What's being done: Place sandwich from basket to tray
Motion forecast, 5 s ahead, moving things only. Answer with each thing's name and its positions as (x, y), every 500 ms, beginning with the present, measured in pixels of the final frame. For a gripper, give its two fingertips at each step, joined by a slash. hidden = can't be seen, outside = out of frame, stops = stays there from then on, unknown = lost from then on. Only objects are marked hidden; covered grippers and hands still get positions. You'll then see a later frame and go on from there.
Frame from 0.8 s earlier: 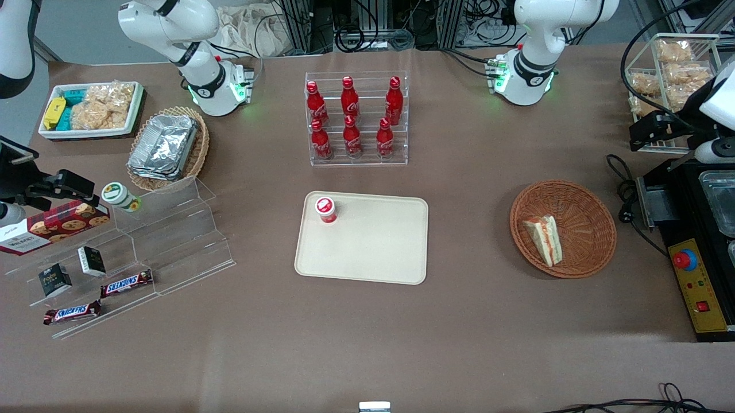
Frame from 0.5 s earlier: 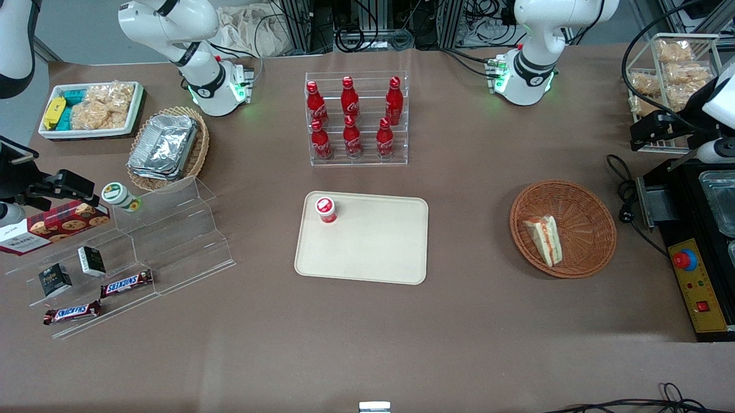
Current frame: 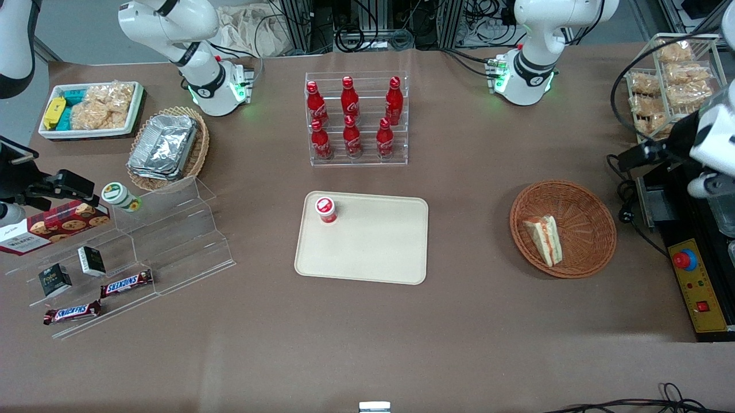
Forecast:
wrapped triangular sandwich: (543, 240) (545, 240) (545, 241) (544, 242) (552, 244) (563, 221) (519, 213) (446, 220) (405, 234) (401, 247) (401, 247)
gripper: (623, 177)/(668, 167) (570, 230)/(604, 215) (537, 239)/(567, 225) (530, 238)/(556, 227) (543, 240)/(554, 236) (565, 215)/(574, 212) (512, 164)/(521, 162) (420, 176)/(429, 174) (396, 226)/(403, 224) (395, 242)/(403, 240) (384, 253)/(411, 240)

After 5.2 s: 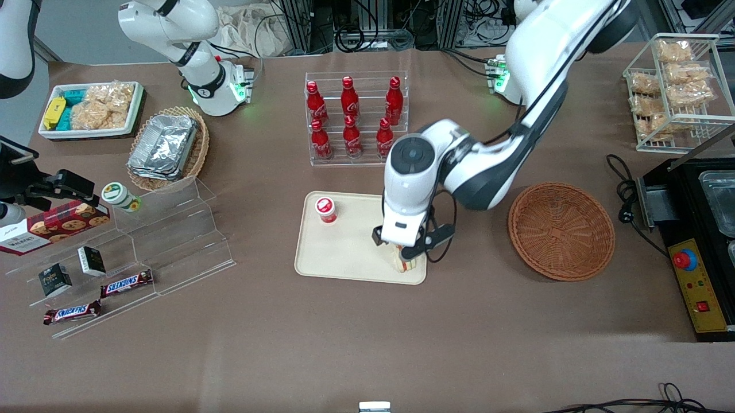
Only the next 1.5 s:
gripper: (390, 249)/(420, 232) (461, 235)/(492, 210) (543, 229)/(581, 209) (623, 211)/(667, 199)

